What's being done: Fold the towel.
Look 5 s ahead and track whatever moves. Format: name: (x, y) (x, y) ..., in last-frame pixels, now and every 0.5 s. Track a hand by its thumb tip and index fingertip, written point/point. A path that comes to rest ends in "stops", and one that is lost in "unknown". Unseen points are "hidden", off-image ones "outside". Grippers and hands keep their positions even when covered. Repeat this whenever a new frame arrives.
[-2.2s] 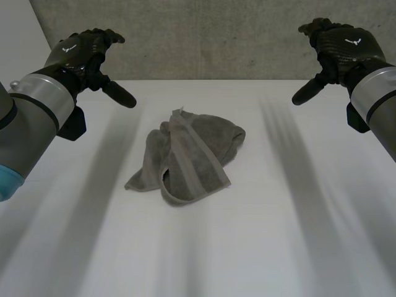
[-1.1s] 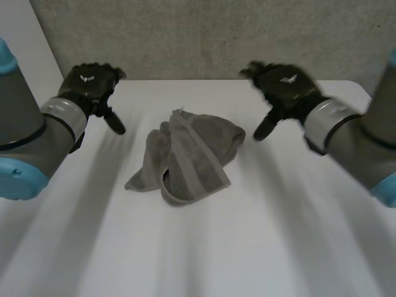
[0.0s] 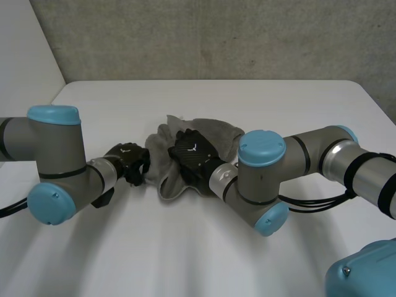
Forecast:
grey towel: (191, 156) (217, 147) (218, 87) (230, 73) (235, 155) (236, 155) (236, 156) (230, 160) (218, 165) (213, 168) (213, 168)
left robot hand: (139, 182)/(145, 171) (118, 100)/(123, 92) (118, 76)/(123, 71) outside (115, 173)/(130, 124) (140, 170)/(153, 136) (164, 167)/(175, 147) (165, 174)/(176, 158) (137, 188)/(160, 157) (150, 188)/(175, 146) (177, 181)/(195, 140)
right robot hand: (187, 179)/(171, 153) (272, 135)/(262, 119) (267, 74)/(264, 46) (287, 113)/(273, 66) (304, 195)/(266, 143) (290, 199)/(266, 145) (276, 202)/(266, 147) (272, 205)/(263, 149) (272, 206)/(258, 151) (264, 210)/(252, 155) (258, 208)/(249, 157)

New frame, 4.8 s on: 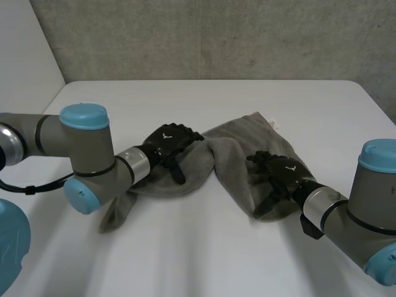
grey towel: (213, 168) (213, 168) (213, 168) (233, 195) (235, 198) (232, 194) (222, 181) (207, 186) (209, 193) (213, 187) (213, 188)
left robot hand: (182, 181)/(202, 138) (167, 180)/(182, 144) (151, 178)/(162, 151) (152, 198)/(165, 162) (158, 182)/(176, 148) (164, 205)/(187, 181) (157, 192)/(172, 172) (160, 198)/(168, 181) (158, 168)/(175, 129) (159, 206)/(186, 172) (164, 206)/(192, 176)
right robot hand: (256, 214)/(248, 158) (261, 195)/(251, 155) (265, 177)/(253, 152) (274, 203)/(246, 166) (270, 220)/(252, 158) (267, 245)/(254, 189) (251, 189)/(241, 155) (230, 179)/(217, 159) (261, 209)/(229, 147) (251, 245)/(235, 183) (252, 240)/(238, 205)

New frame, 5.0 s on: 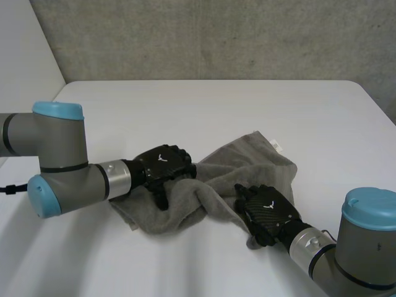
grey towel: (213, 188) (213, 187) (200, 154) (183, 76) (194, 138) (198, 160) stops
left robot hand: (164, 207)/(193, 176) (163, 193)/(183, 175) (129, 118)/(140, 104) (106, 63)/(116, 54) (128, 158)/(135, 142) (139, 191)/(148, 165) (136, 202)/(149, 169) (132, 213)/(149, 174) (126, 211)/(143, 174) (120, 200)/(133, 172) (113, 188)/(123, 170)
right robot hand: (251, 243)/(238, 206) (262, 210)/(248, 189) (278, 119)/(266, 98) (272, 95)/(251, 73) (278, 164)/(259, 147) (282, 202)/(257, 166) (279, 210)/(256, 163) (276, 214)/(256, 160) (276, 211)/(260, 164) (279, 205)/(267, 171) (282, 198)/(273, 179)

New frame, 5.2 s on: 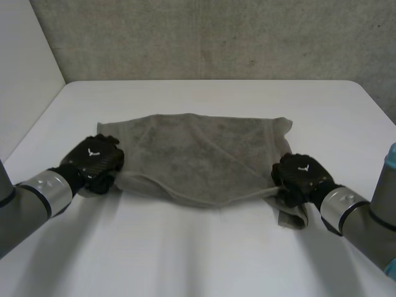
grey towel: (198, 160) (189, 139) (179, 6) (217, 152) (218, 160) (223, 157) (223, 157) (223, 157) (218, 154) (207, 149) (195, 84)
left robot hand: (110, 184)/(119, 169) (93, 115)/(103, 96) outside (114, 147)/(121, 133) (118, 170)/(125, 156) (112, 141)/(118, 129) (112, 140)/(118, 128) (111, 139)/(117, 127) (109, 139)/(114, 127) (93, 136)/(97, 125) outside
right robot hand: (283, 196)/(276, 182) (297, 135)/(277, 118) outside (285, 196)/(256, 182) (292, 196)/(265, 163) (303, 215)/(293, 163) (305, 219)/(299, 169) (307, 223)/(305, 175) (306, 202)/(308, 180) (319, 178)/(314, 164) outside

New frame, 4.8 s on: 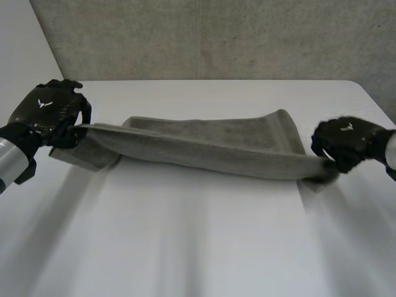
grey towel: (201, 147) (192, 44) (209, 133) (210, 143) (214, 98) (212, 52) (201, 138) (195, 169) (189, 179) (203, 164) (205, 160)
left robot hand: (82, 134)/(86, 123) outside (98, 132)/(104, 120) (85, 118)/(90, 105) (85, 54)/(90, 35) outside (95, 139)/(100, 128) (85, 142)/(90, 131) (77, 140)/(82, 130) (71, 109)/(76, 98) (75, 115)/(79, 104)
right robot hand: (328, 165)/(318, 153) outside (309, 144)/(300, 131) (323, 143)/(316, 129) (317, 62)/(311, 46) outside (303, 158)/(290, 143) (293, 212)/(273, 194) (290, 210)/(270, 193) (324, 156)/(310, 139) (325, 155)/(314, 125)

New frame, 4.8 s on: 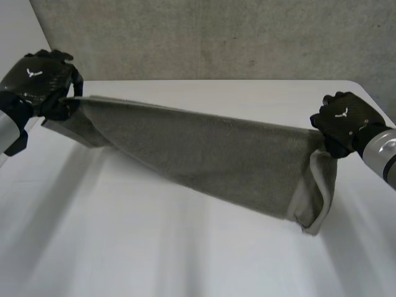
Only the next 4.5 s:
grey towel: (207, 153) (202, 171) (201, 175) (201, 174) (199, 159) (198, 145) (201, 133) (202, 126) (200, 130) (199, 133)
left robot hand: (74, 106)/(78, 95) (77, 130)/(82, 120) (82, 137)/(86, 127) (85, 136)/(89, 125) (78, 117)/(82, 106) (71, 98)/(75, 87) (84, 111)/(88, 99) (89, 115)/(93, 103) (83, 104)/(87, 91) (77, 93)/(81, 80)
right robot hand: (328, 145)/(316, 126) (320, 172)/(310, 125) (308, 200)/(305, 156) (300, 212)/(303, 179) (315, 165)/(313, 139) (330, 118)/(324, 99) (319, 131)/(311, 115) (317, 135)/(307, 120) (325, 124)/(316, 107) (334, 113)/(326, 95)

